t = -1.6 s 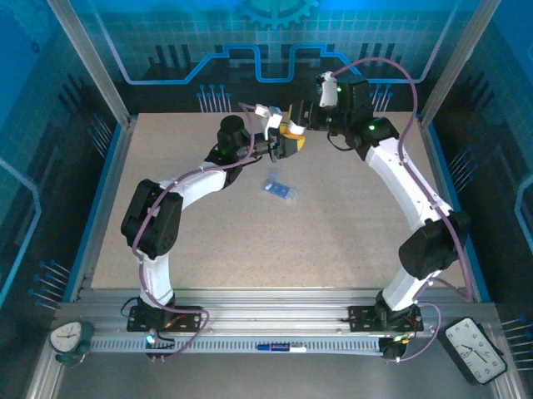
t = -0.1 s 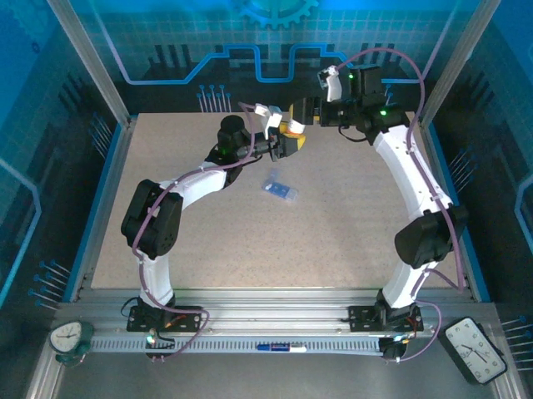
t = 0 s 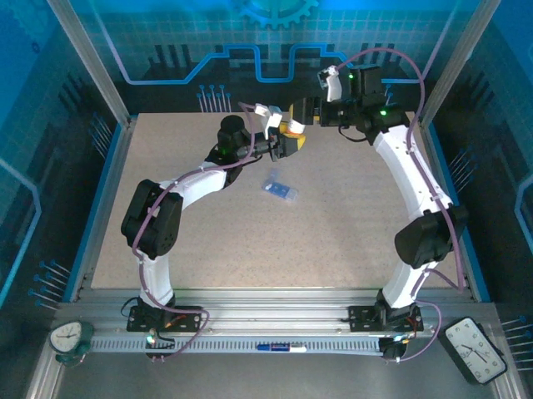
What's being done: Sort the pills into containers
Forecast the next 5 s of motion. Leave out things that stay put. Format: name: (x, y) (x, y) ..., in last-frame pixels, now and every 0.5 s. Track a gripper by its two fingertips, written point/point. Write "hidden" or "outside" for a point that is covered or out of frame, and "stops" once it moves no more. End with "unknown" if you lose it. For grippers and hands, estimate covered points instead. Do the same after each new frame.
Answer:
white pill bottle with orange label: (295, 131) (294, 131) (294, 131) (303, 131) (315, 154) (325, 174) (329, 190) (330, 195) stops
robot's left gripper: (298, 131)/(302, 138) (298, 131)/(302, 138) (297, 133)/(302, 140) (291, 131)/(303, 148) (275, 137)/(290, 150) (263, 133)/(282, 144) (255, 135)/(275, 142) (251, 135)/(272, 140) (246, 131)/(267, 134) (230, 126)/(249, 122) (224, 128)/(247, 124)
robot's right gripper: (290, 112)/(306, 113) (293, 113)/(302, 114) (293, 116)/(302, 116) (298, 114)/(307, 115) (313, 138)/(321, 139) (323, 158)/(332, 158) (327, 179)/(336, 179) (323, 188)/(337, 188) (316, 172)/(335, 172) (285, 162)/(302, 161) (270, 182)/(285, 180)

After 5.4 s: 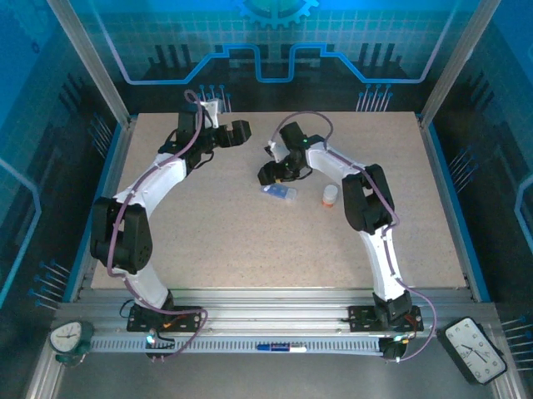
robot's left gripper: (224, 131)/(247, 128) (223, 129)/(247, 126) (210, 117)/(237, 114) (195, 123)/(225, 125) (205, 136)/(233, 137) (228, 145)/(244, 143) (252, 151)/(253, 151) (258, 160)/(258, 160) (263, 170)/(263, 170) (266, 175)/(266, 175) (265, 187)/(265, 187)
robot's right gripper: (261, 184)/(274, 182) (257, 189)/(269, 187) (261, 168)/(276, 166) (269, 160)/(285, 158) (276, 169)/(293, 165) (278, 176)/(294, 171) (281, 193)/(297, 188) stops

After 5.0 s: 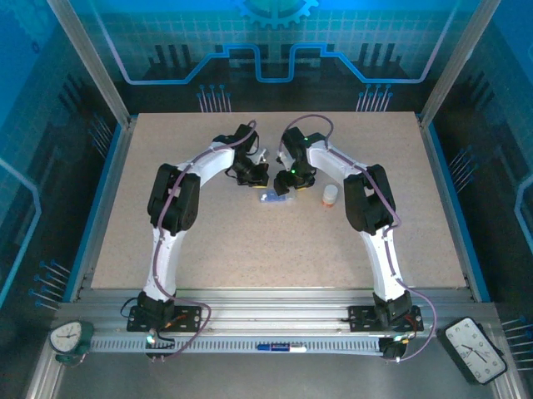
robot's left gripper: (265, 187)/(265, 187) (262, 175)/(262, 175) (259, 175)/(259, 175) (260, 178)/(260, 178) (262, 183)/(262, 183) (265, 192)/(265, 192) (263, 195)/(263, 195) (263, 196)/(263, 196) (263, 198)/(263, 198) (263, 198)/(263, 198) (262, 173)/(268, 173)
robot's right gripper: (281, 195)/(297, 190) (281, 195)/(297, 190) (281, 195)/(296, 190) (281, 195)/(296, 191) (280, 195)/(296, 191) (280, 195)/(296, 190) (280, 194)/(296, 190) (280, 195)/(295, 190) (280, 195)/(295, 191) (279, 195)/(295, 191) (279, 181)/(295, 178)

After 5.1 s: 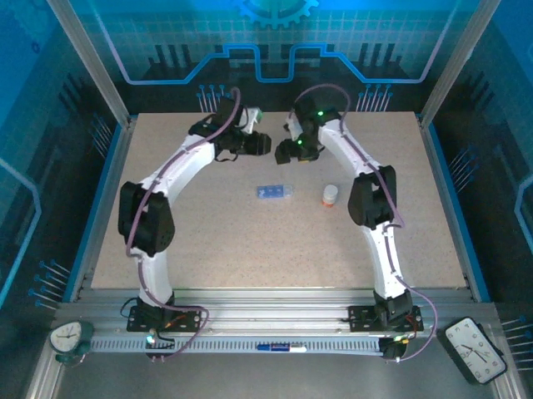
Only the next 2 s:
robot's left gripper: (257, 147)/(268, 147) (205, 122)/(235, 126) (180, 174)/(209, 177) (176, 191)/(204, 193) (175, 184)/(202, 185)
robot's right gripper: (280, 163)/(298, 161) (324, 119)/(354, 119) (351, 171)/(381, 171) (346, 196)/(374, 193) (349, 188)/(378, 186)

